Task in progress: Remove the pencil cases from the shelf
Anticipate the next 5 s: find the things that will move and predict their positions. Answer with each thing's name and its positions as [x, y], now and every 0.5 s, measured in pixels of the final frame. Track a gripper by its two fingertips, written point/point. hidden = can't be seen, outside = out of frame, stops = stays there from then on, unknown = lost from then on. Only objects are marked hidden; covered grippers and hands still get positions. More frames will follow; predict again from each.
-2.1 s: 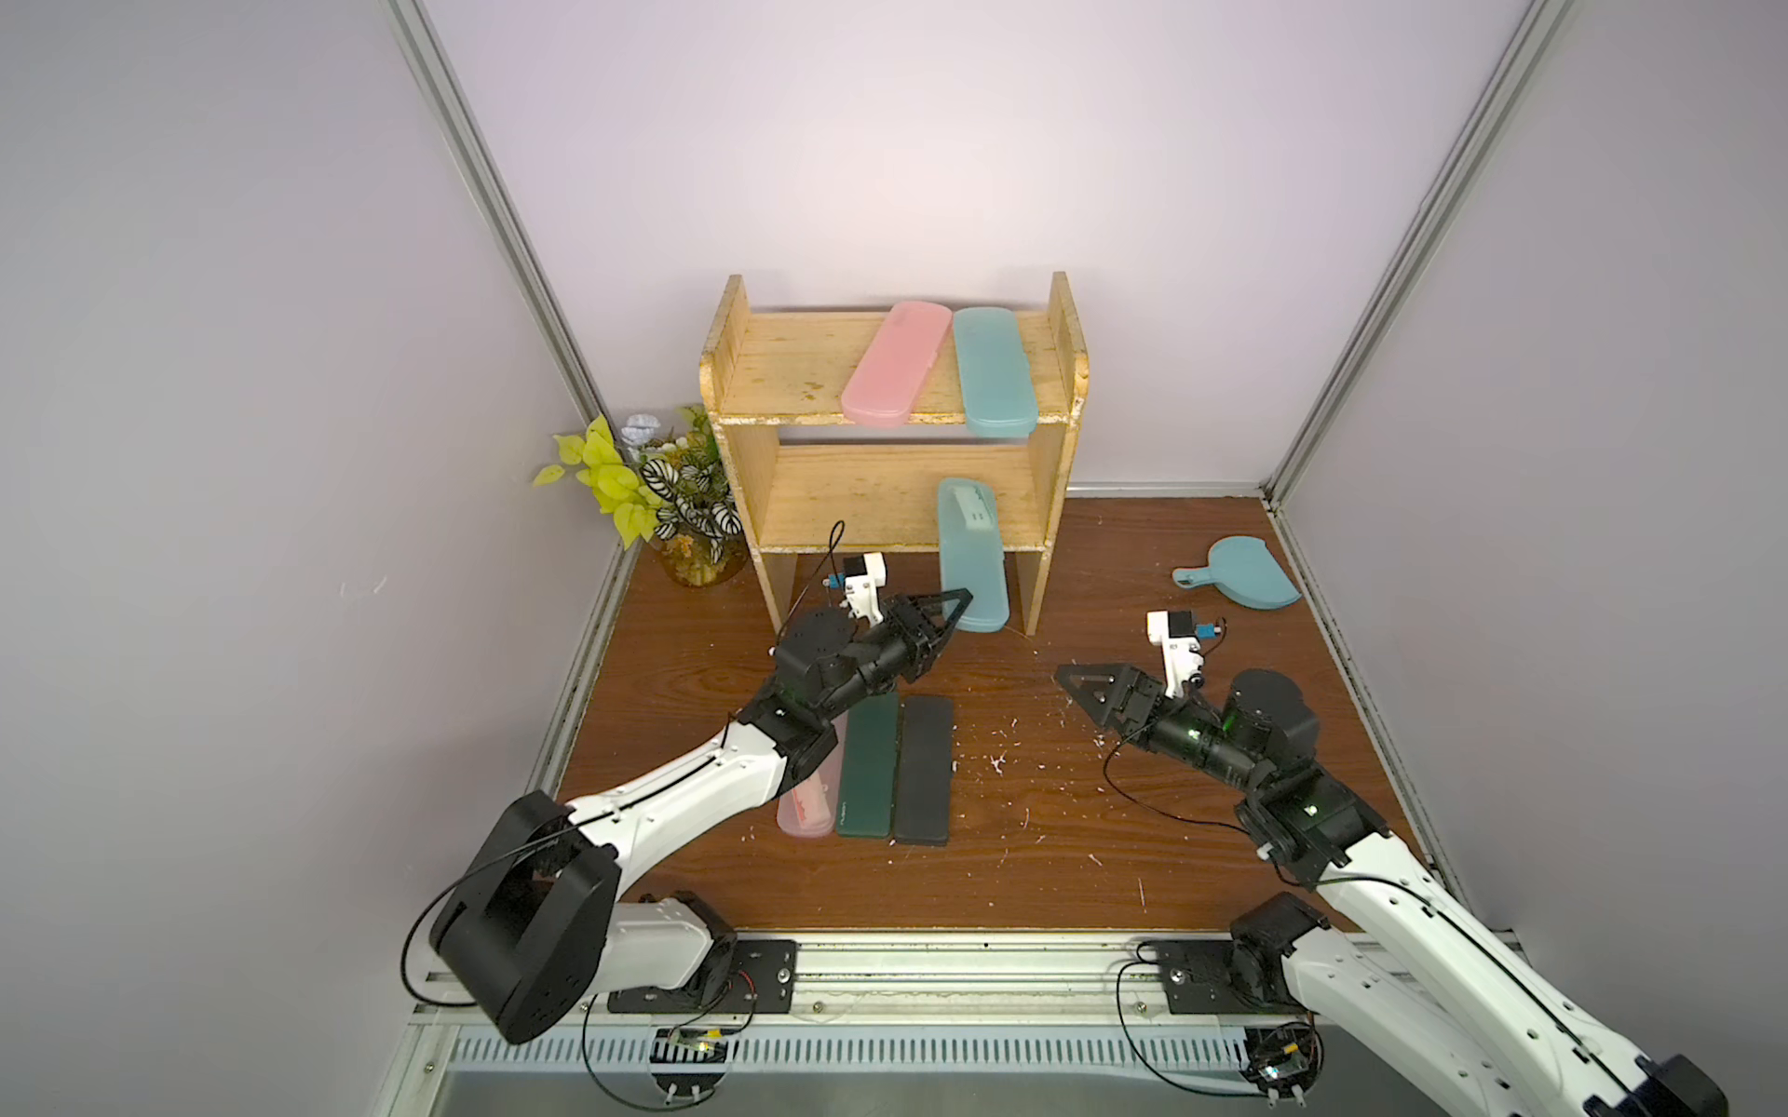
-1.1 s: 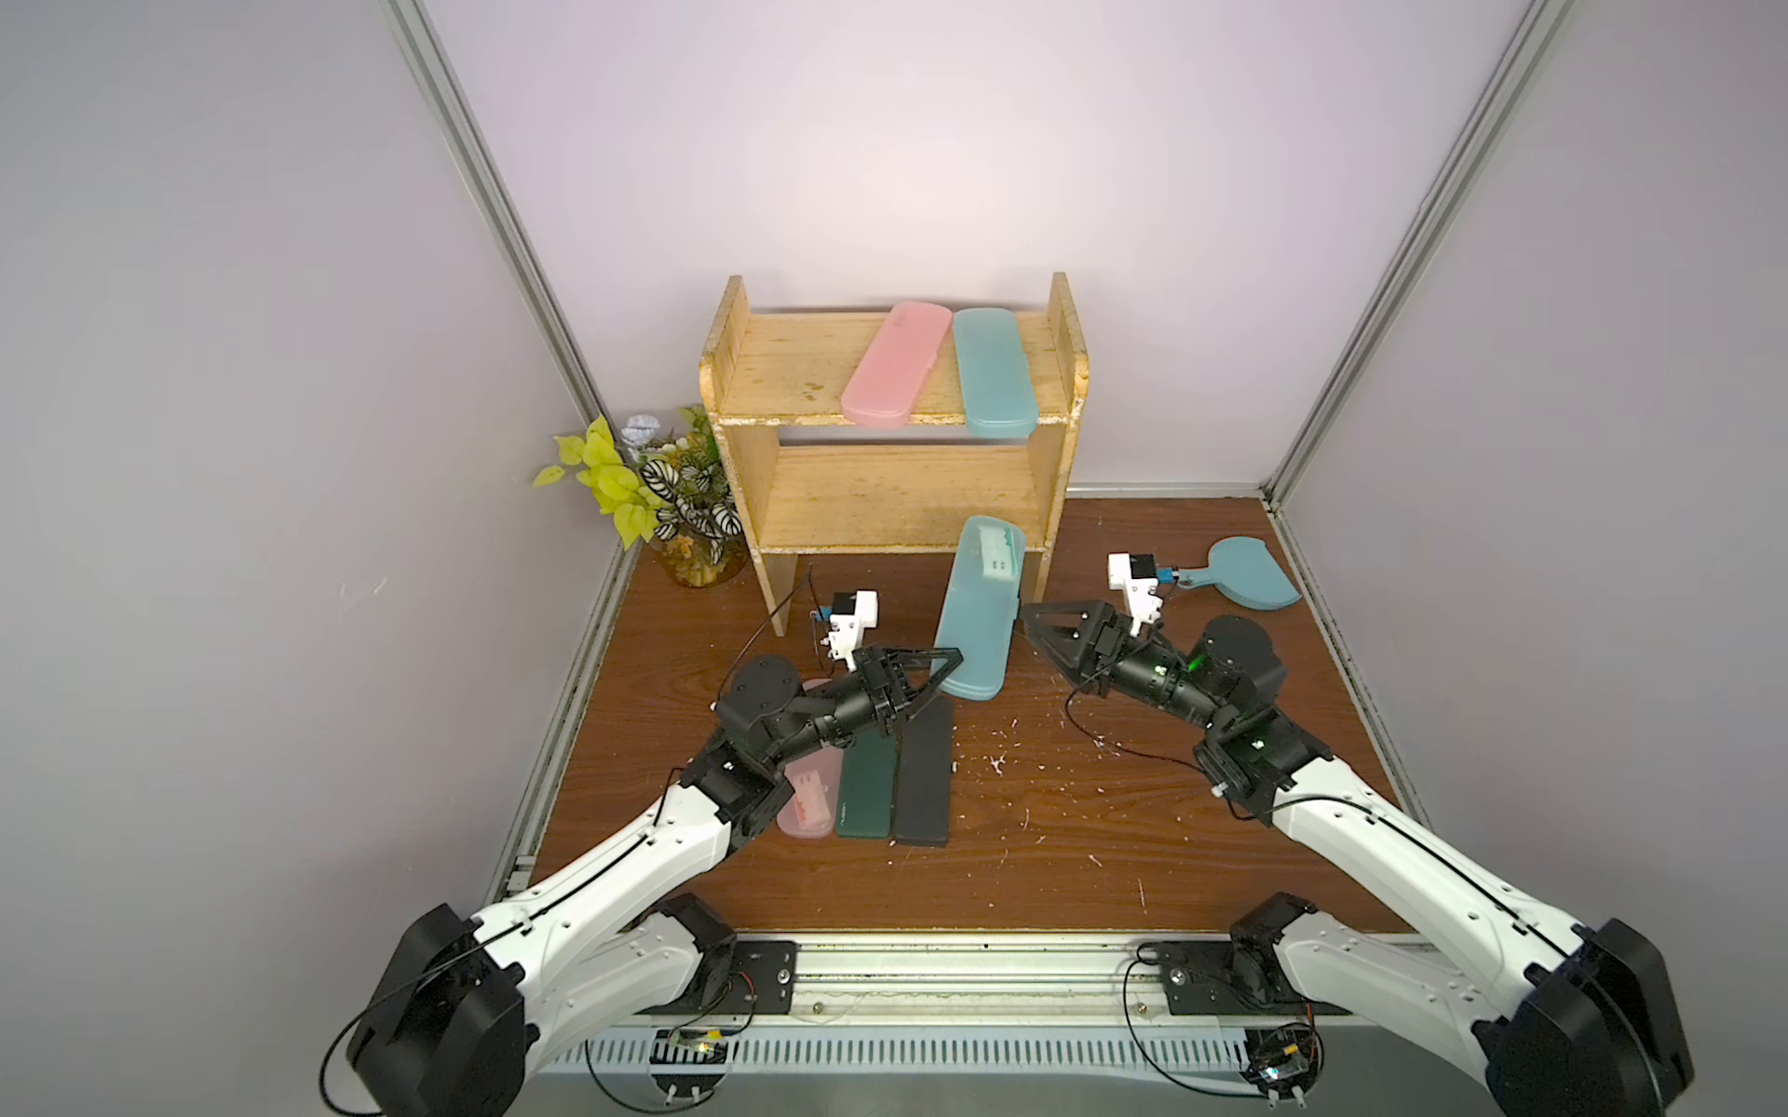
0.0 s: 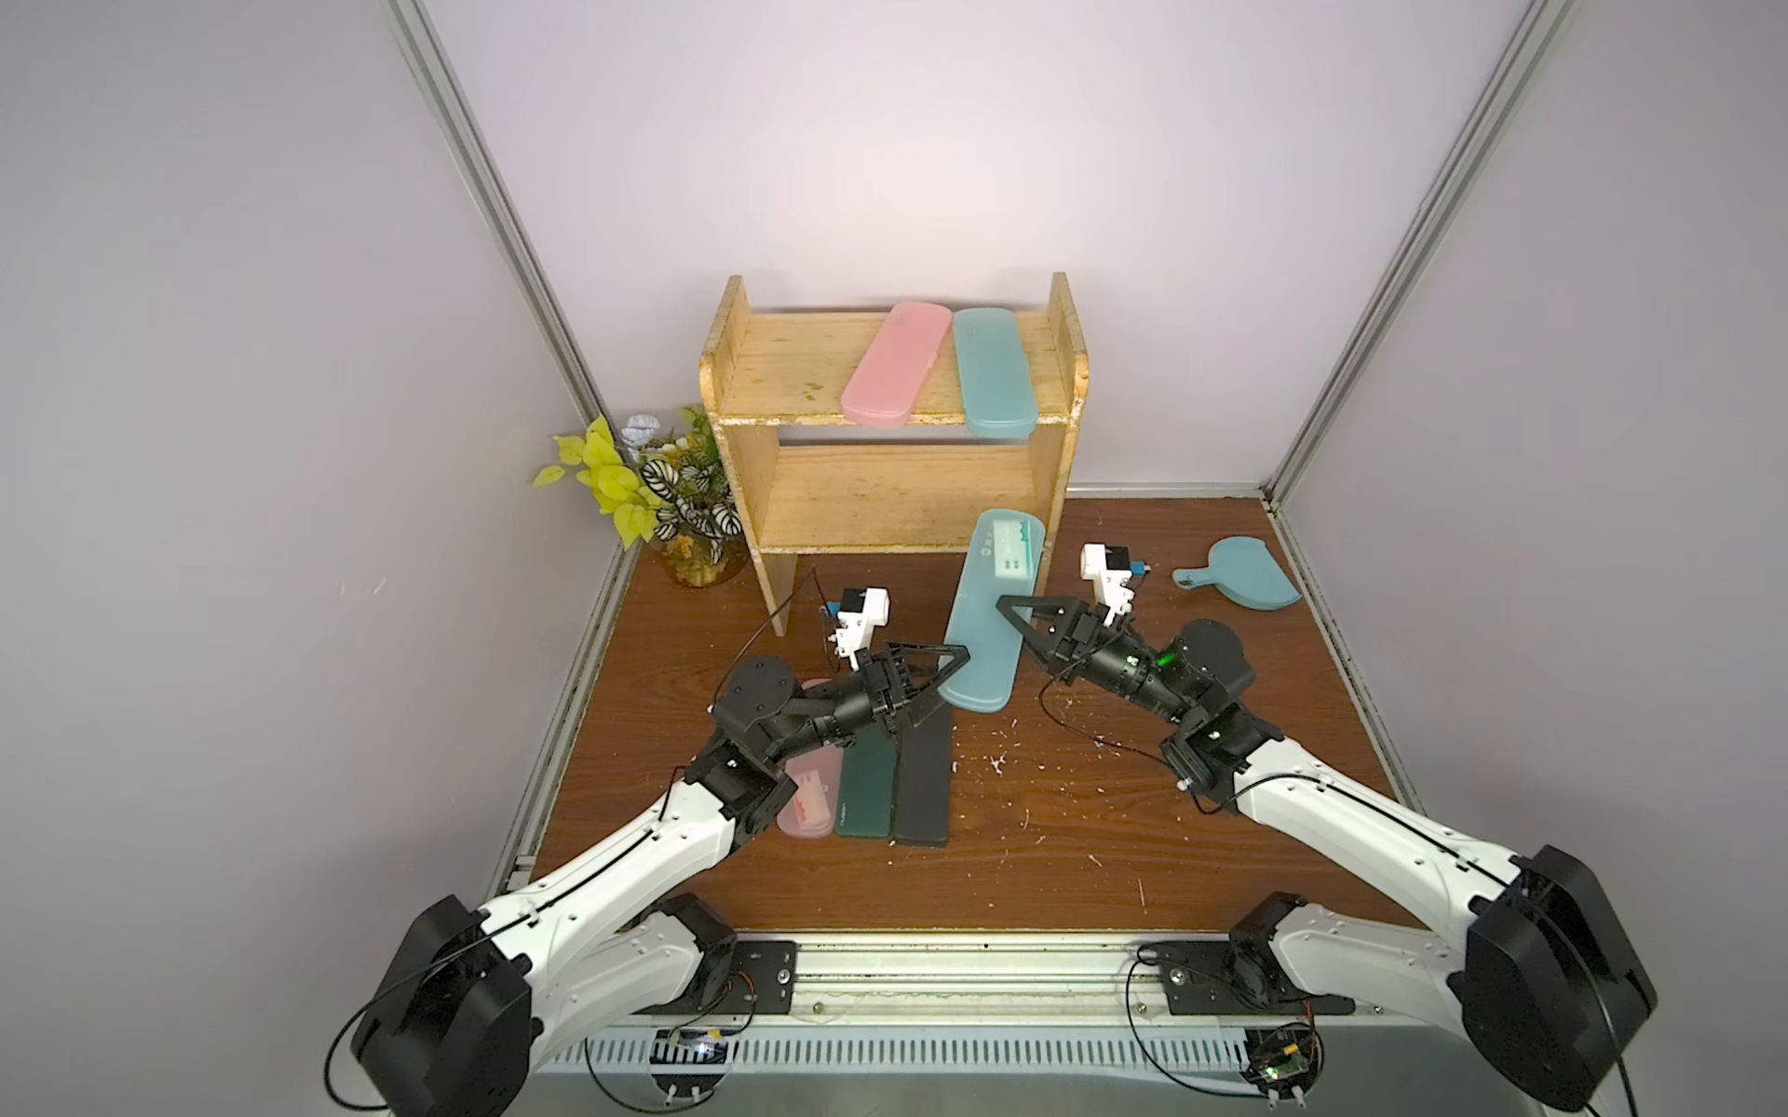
teal pencil case with label: [992, 609] [1020, 676] [1030, 732] [1014, 758] [991, 769] stops
robot's left gripper: [967, 670]/[966, 656] [924, 692]/[941, 660] [852, 696]/[879, 656] [845, 696]/[872, 655] [841, 696]/[867, 653] [835, 695]/[860, 652] [837, 693]/[862, 649] [853, 627]/[878, 581] [882, 536]/[902, 486] [878, 459]/[886, 417] [863, 435]/[866, 400]
robot's right gripper: [1001, 602]/[1000, 608] [1025, 658]/[1027, 662] [1036, 729]/[1042, 733] [1016, 751]/[1023, 755] [989, 760]/[996, 764] [977, 753]/[985, 759] [968, 743]/[995, 760] [986, 732]/[1029, 753] [1018, 696]/[1058, 710] [1035, 674]/[1075, 684] [1043, 668]/[1081, 679]

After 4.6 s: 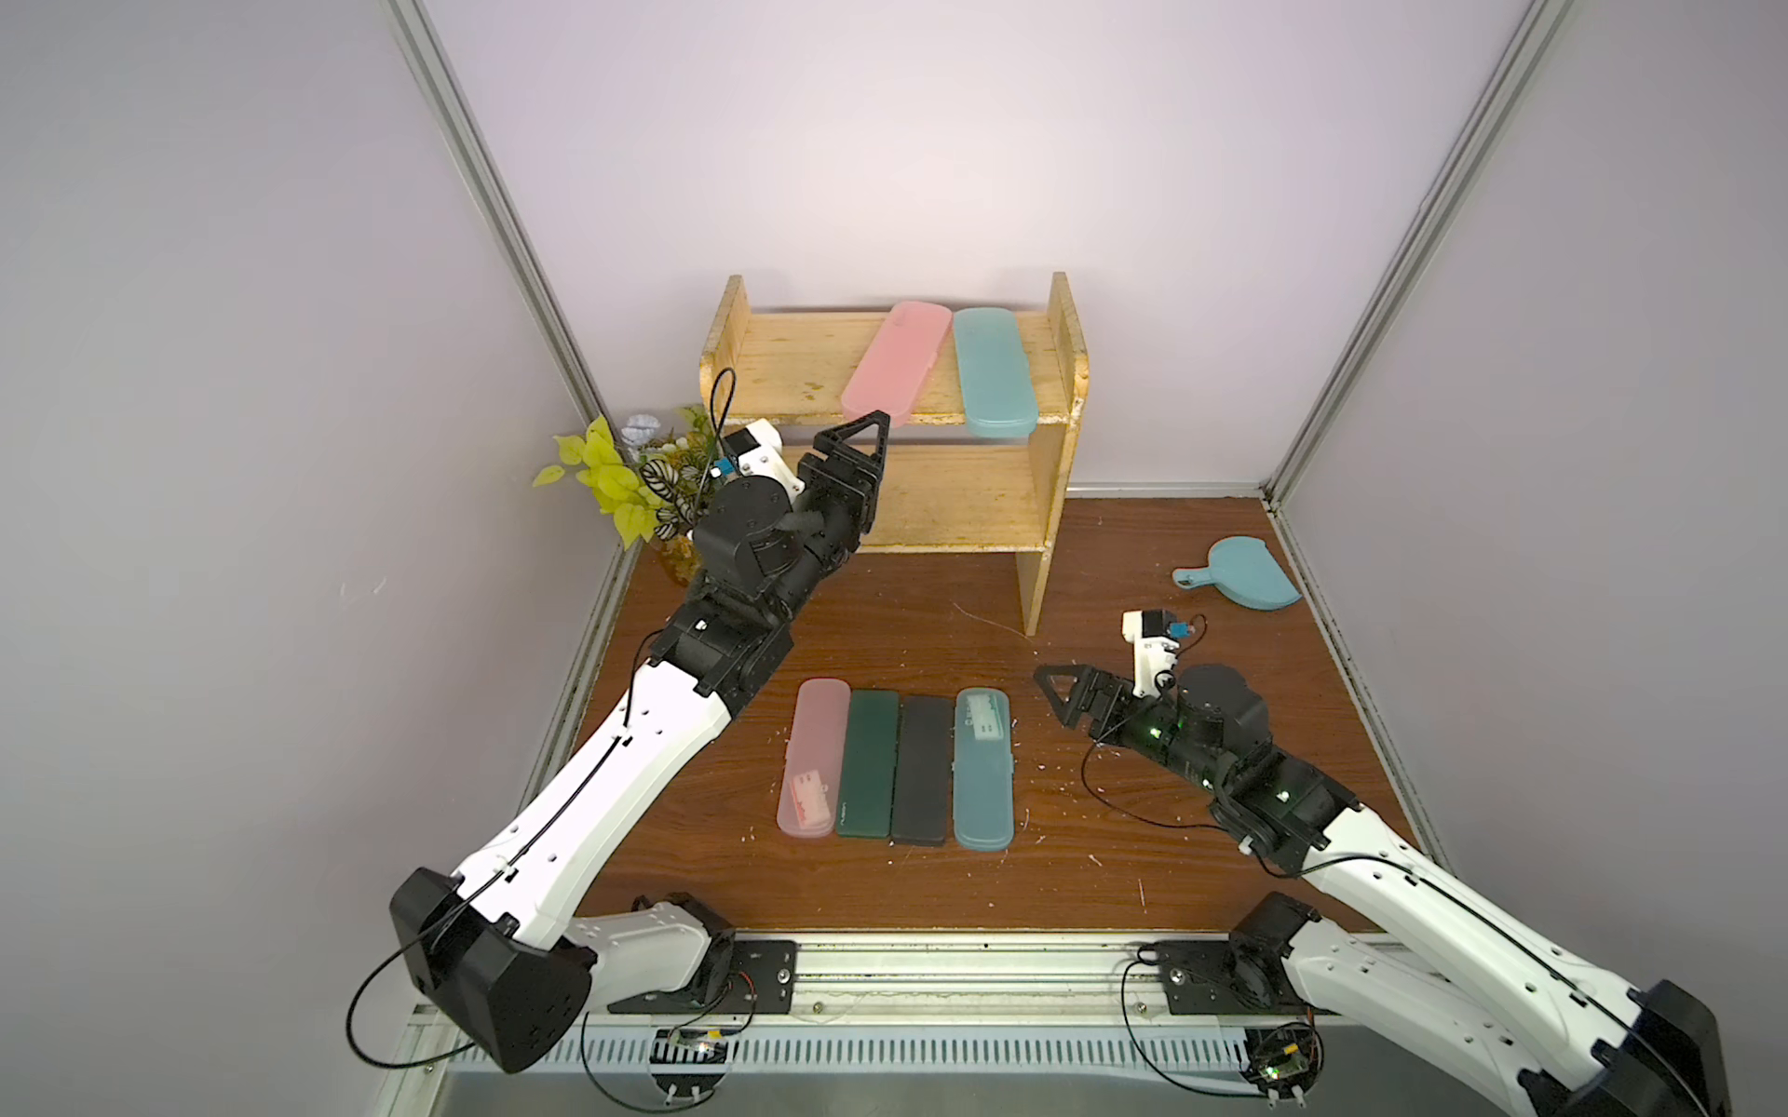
plain pink pencil case: [897, 363] [897, 363] [897, 363] [897, 360] [888, 357] [873, 372] [859, 394] [880, 400] [917, 430] [935, 439] [970, 502]
robot's left gripper: [875, 453]/[881, 414] [864, 432]/[867, 398] [879, 418]/[881, 396] [881, 410]/[881, 400] [878, 402]/[878, 397] [853, 424]/[853, 420] [834, 452]/[833, 449] [837, 468]/[835, 466] [865, 503]/[864, 501] [874, 507]/[873, 505] [886, 540]/[878, 510]
robot's right gripper: [1037, 672]/[1077, 683] [1044, 668]/[1080, 679] [1048, 666]/[1083, 677] [1051, 664]/[1086, 674] [1048, 647]/[1084, 657] [1016, 579]/[1042, 587] [990, 516]/[1000, 530] [940, 469]/[944, 493] [925, 446]/[928, 469] [937, 435]/[936, 445] [966, 506]/[966, 514]

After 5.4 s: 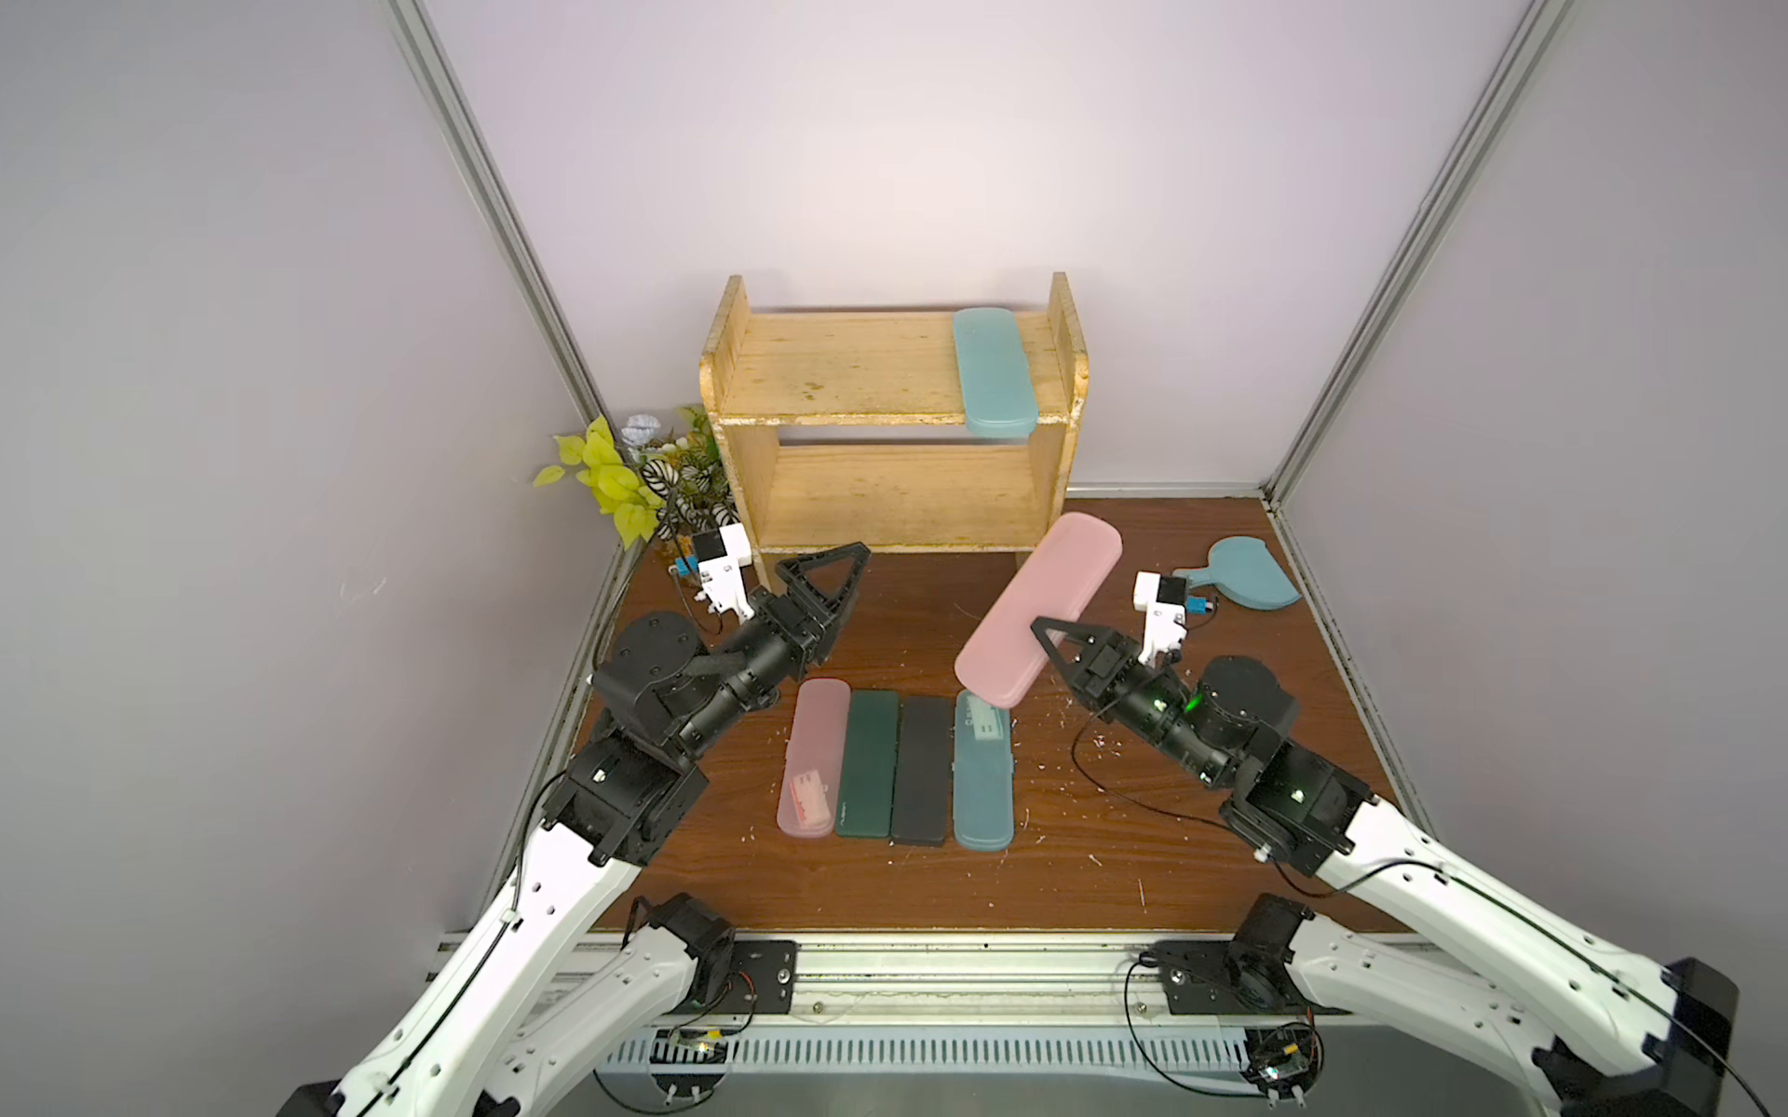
plain pink pencil case: [1039, 609] [1053, 673] [1058, 730] [1058, 767] [1048, 771] stops
robot's left gripper: [855, 583]/[864, 548] [857, 597]/[873, 560] [860, 596]/[878, 559] [867, 598]/[885, 561] [867, 598]/[885, 560] [865, 596]/[884, 558] [873, 584]/[894, 544] [906, 518]/[920, 469] [949, 455]/[955, 409] [968, 437]/[974, 401] [982, 422]/[985, 397]
robot's right gripper: [1036, 620]/[1039, 626] [1061, 714]/[1069, 717] [1071, 759]/[1079, 763] [1062, 770]/[1069, 773] [1050, 778]/[1057, 782] [1045, 768]/[1051, 773] [1045, 761]/[1066, 775] [1057, 730]/[1100, 750] [1081, 689]/[1118, 710] [1098, 673]/[1133, 694] [1099, 673]/[1134, 694]

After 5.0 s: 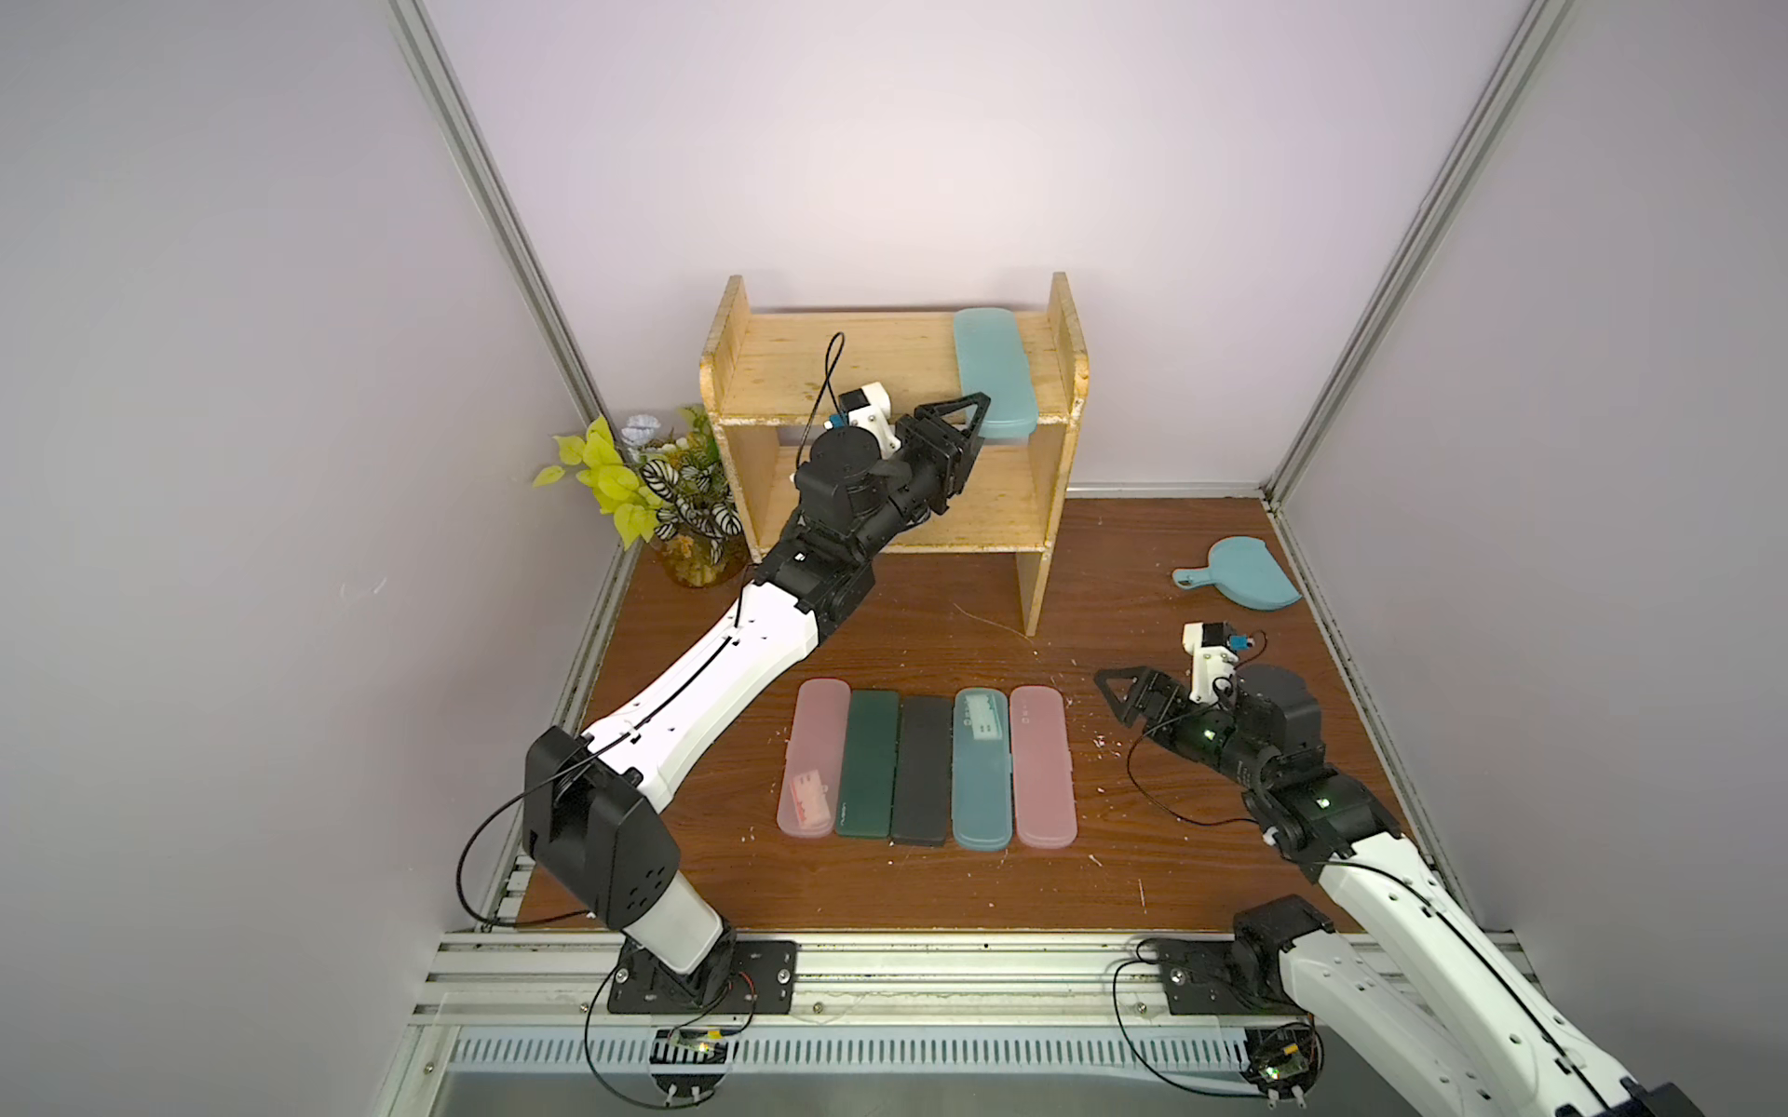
plain teal pencil case: [995, 371] [996, 369] [994, 374] [979, 408] [985, 475] [1024, 532] [1042, 550] [1053, 562] [1061, 595] [1080, 672] [1108, 725]
robot's left gripper: [982, 422]/[985, 397] [986, 417]/[988, 405] [989, 410]/[990, 404] [962, 462]/[962, 457] [942, 533]/[942, 529] [984, 608]/[984, 604] [990, 617]/[990, 614] [998, 625]/[998, 622] [997, 637]/[999, 613] [916, 652]/[938, 621] [912, 657]/[937, 625]
robot's right gripper: [1099, 673]/[1134, 694] [1101, 669]/[1135, 688] [1110, 657]/[1143, 675] [1108, 629]/[1126, 642] [1114, 571]/[1114, 581] [1070, 571]/[1065, 580] [1075, 563]/[1070, 576] [1071, 554]/[1067, 561] [1066, 576]/[1063, 583] [1086, 654]/[1091, 660] [1114, 708]/[1124, 713]

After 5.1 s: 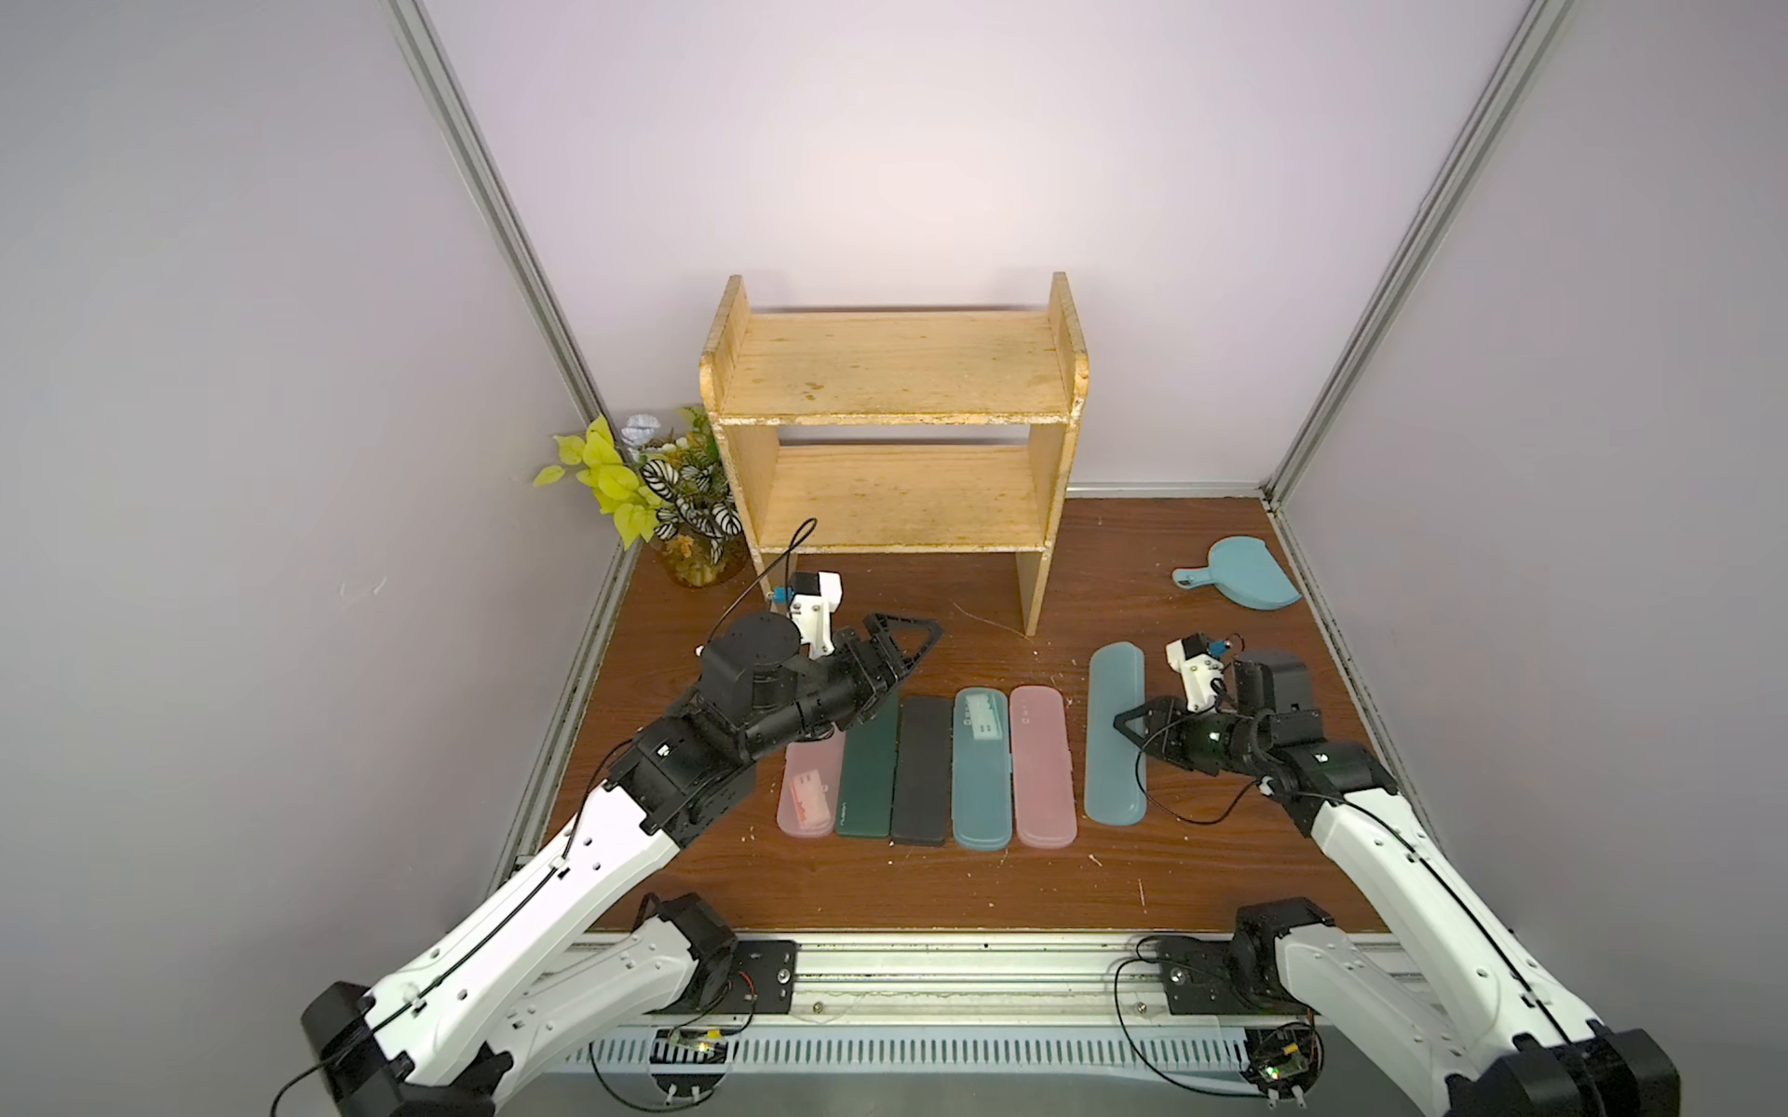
plain teal pencil case: [1115, 734] [1112, 765] stops
robot's left gripper: [912, 657]/[938, 624] [923, 650]/[949, 617] [926, 645]/[951, 612] [925, 645]/[950, 612] [926, 643]/[951, 610] [882, 661]/[925, 624] [796, 633]/[867, 626] [683, 638]/[755, 622] [705, 654]/[772, 652] stops
robot's right gripper: [1118, 717]/[1127, 721] [1113, 749]/[1122, 752] [1106, 750]/[1114, 753] [1102, 751]/[1110, 755] [1100, 749]/[1122, 760] [1111, 738]/[1143, 752] [1144, 683]/[1198, 696] [1172, 677]/[1236, 691] [1170, 665]/[1238, 667] [1174, 651]/[1241, 655] [1156, 645]/[1222, 642]

